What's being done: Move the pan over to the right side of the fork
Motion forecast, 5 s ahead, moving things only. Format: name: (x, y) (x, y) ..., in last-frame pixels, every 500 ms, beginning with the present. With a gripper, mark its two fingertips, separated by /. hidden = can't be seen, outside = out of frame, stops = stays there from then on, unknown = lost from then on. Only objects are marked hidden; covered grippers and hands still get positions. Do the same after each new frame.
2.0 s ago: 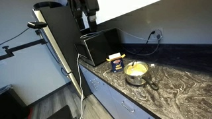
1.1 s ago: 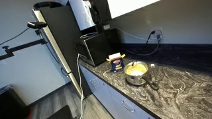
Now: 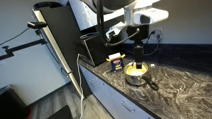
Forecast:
gripper: (139, 68)/(138, 58) (138, 71)/(143, 61) (139, 76)/(150, 67) (141, 82)/(156, 76) (141, 82)/(156, 77) (138, 85)/(152, 80) (141, 86)/(151, 82) (144, 85)/(147, 84) (145, 84)/(146, 84) (145, 81)/(146, 81) (145, 81)/(147, 80)

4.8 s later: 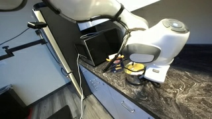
steel pan with glass lid: (138, 73) (138, 73) (139, 73) (139, 72) (146, 67) (158, 63) (169, 63) (178, 66) (183, 69) (185, 70) (186, 71)
gripper: (145, 82)/(147, 81) (145, 79)/(146, 79) (145, 79)/(146, 79) (147, 78)/(148, 78) (153, 73)/(155, 72) (168, 69)/(170, 69) (179, 72)/(181, 72) (189, 76)/(191, 76) (194, 81)/(196, 80) (193, 82)/(196, 82) (187, 73)/(203, 71)

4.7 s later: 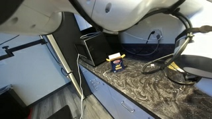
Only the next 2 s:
gripper: (192, 80)/(198, 80) (185, 70)/(205, 67) (176, 72)/(201, 69) (164, 68)/(187, 62) (152, 65)/(173, 57)

